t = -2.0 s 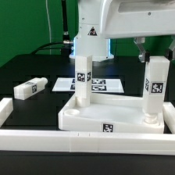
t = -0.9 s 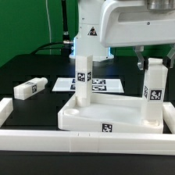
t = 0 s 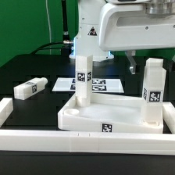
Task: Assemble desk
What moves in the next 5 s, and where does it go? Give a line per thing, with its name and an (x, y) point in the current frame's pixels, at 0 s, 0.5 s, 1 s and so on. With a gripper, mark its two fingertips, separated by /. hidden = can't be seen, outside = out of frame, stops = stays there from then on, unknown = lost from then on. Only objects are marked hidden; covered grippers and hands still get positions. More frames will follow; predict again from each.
white desk leg: (153, 97) (153, 97) (153, 97) (152, 97) (149, 97) (150, 97) (152, 97) (157, 97) (160, 98) stops
white square desk top: (113, 113) (113, 113) (113, 113) (112, 113) (111, 113) (111, 113) (113, 114) (116, 115) stops
gripper: (140, 72)/(168, 70) (136, 72)/(171, 70) (134, 78)/(169, 75) (136, 80)/(166, 78) (143, 80)/(159, 79) (143, 79)/(159, 80) (145, 79)/(160, 82) (150, 79)/(160, 83) (151, 79)/(161, 83) (149, 77)/outside (147, 80)/outside

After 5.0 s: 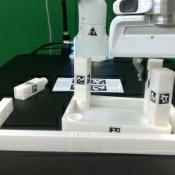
white desk leg: (161, 98) (161, 98) (161, 98) (161, 98) (164, 99) (165, 99) (166, 99) (166, 99) (166, 99) (167, 99) (167, 99)
white square desk top: (116, 116) (116, 116) (116, 116) (116, 116) (119, 117) stops
gripper: (147, 80)/outside (144, 80)/outside (153, 80)/(169, 79) (156, 79)/(172, 81) (160, 79)/(173, 82) (162, 79)/(172, 83) (157, 78)/outside (152, 79)/outside (153, 82)/outside (156, 84)/outside (163, 83)/outside

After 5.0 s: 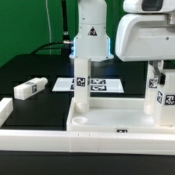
white desk leg: (167, 99) (166, 99) (166, 100) (165, 100) (165, 100) (165, 100) (164, 100) (164, 100) (165, 100) stops
gripper: (163, 83)/outside (160, 83)/outside (160, 82)/(173, 85) (153, 82)/outside (152, 85)/outside (154, 87)/outside (159, 86)/(173, 84) (159, 86)/(173, 84) (158, 85)/(173, 86) (160, 84)/(173, 87) (152, 84)/outside

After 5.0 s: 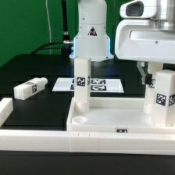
white desk leg: (166, 100) (166, 100) (166, 100) (165, 100) (164, 100) (164, 100) (163, 100) (163, 100) (158, 100) (163, 97) (163, 97)
white square desk top: (120, 117) (120, 117) (120, 117) (119, 117) (118, 117) (118, 117) (118, 116) (118, 116) (115, 113) (118, 116) (118, 116)
white desk leg: (82, 83) (82, 83) (82, 83) (82, 82) (82, 82) (82, 82) (82, 81) (83, 81) (84, 77) (77, 83) (77, 83)
white desk leg: (153, 83) (153, 83) (153, 83) (153, 83) (153, 84) (153, 84) (153, 84) (154, 84) (154, 84) (147, 81) (147, 81)
gripper: (152, 84)/outside (151, 87)/outside (153, 86)/outside (155, 88)/outside (160, 87)/(171, 85) (159, 87)/(173, 86) (159, 87)/(173, 86) (157, 86)/(173, 87) (152, 85)/(168, 87) (144, 84)/outside (144, 85)/outside

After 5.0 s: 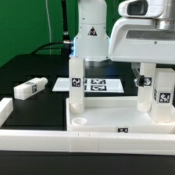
white desk leg: (163, 97) (153, 99) (142, 100) (135, 101) stops
white square desk top: (118, 116) (113, 115) (106, 115) (102, 114) stops
white desk leg: (77, 83) (78, 81) (78, 79) (79, 77) stops
white desk leg: (147, 81) (146, 83) (146, 85) stops
gripper: (144, 85)/outside (112, 68)/(148, 68) (89, 66)/(126, 67) (81, 63)/(116, 63) (38, 57)/(72, 57) (16, 57)/(48, 58) (10, 57)/(42, 59) outside/(26, 59) outside/(18, 65) outside/(19, 72) (5, 75)/(27, 77)

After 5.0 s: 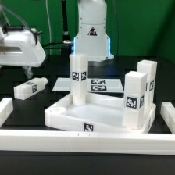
white desk leg: (30, 88) (30, 88) (30, 88) (30, 88) (30, 88) (30, 85) (32, 72) (31, 65) (27, 68) (24, 69) (18, 74)
gripper: (5, 75)/(27, 77) (8, 76)/(29, 78) (10, 78)/(31, 79) (10, 86)/(30, 89) (13, 88)/(30, 90) (17, 88)/(26, 89) (21, 67)/(31, 67) (18, 67)/(28, 68) (14, 61)/(25, 62) (12, 56)/(25, 57) (8, 57)/(21, 58)

